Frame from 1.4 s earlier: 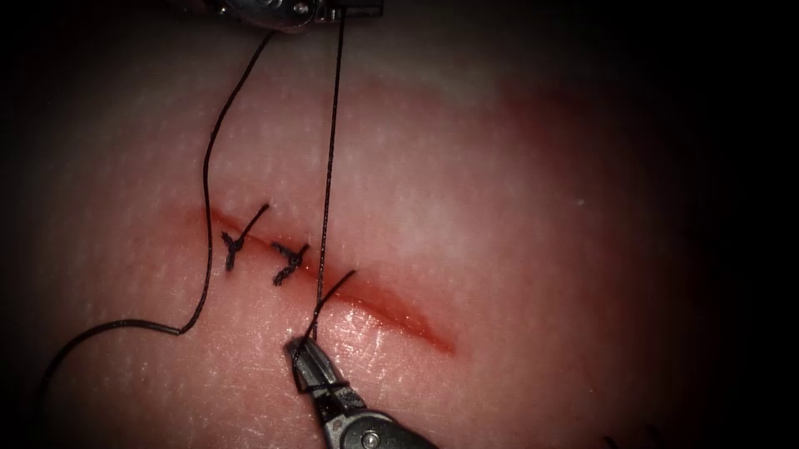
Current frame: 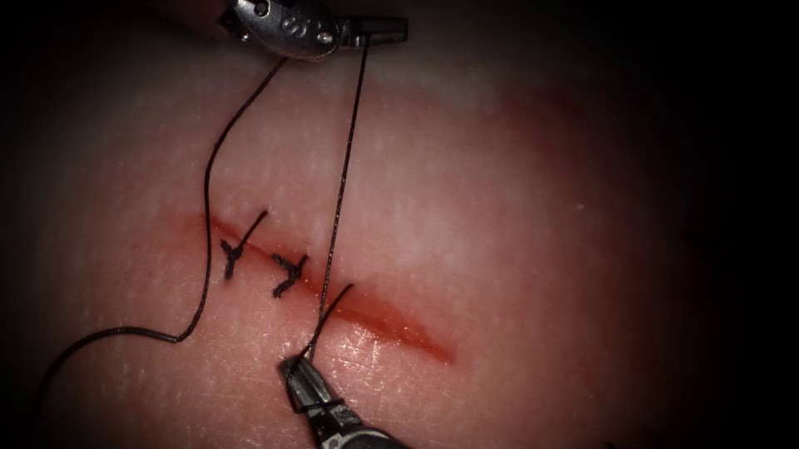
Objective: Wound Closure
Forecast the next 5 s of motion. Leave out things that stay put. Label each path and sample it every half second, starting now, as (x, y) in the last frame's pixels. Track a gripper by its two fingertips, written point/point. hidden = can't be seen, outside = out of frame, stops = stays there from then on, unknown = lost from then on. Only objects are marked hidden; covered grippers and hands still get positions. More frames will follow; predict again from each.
curved suture needle: (80, 383) (80, 379) (81, 375) (88, 369) (90, 367) (85, 362) (84, 337) (90, 281) (99, 230) (120, 203) (126, 193)
black suture thread: (290, 188) (291, 186) (294, 185) (301, 196) (303, 201) (310, 178) (317, 160) (323, 148) (328, 137) stops
left gripper: (407, 35)/(406, 24) (410, 36)/(410, 24) (414, 40)/(414, 27) (418, 56)/(418, 43) (419, 79)/(419, 65) outside outside outside outside outside outside
right gripper: (285, 365)/(300, 358) (274, 356)/(289, 348) (265, 336)/(279, 327) (268, 284)/(281, 274) (293, 280)/(304, 269) (297, 313)/(308, 303) (300, 335)/(311, 325) (300, 341)/(310, 330) (295, 340)/(305, 329) (273, 326)/(283, 315) (255, 339)/(266, 328)

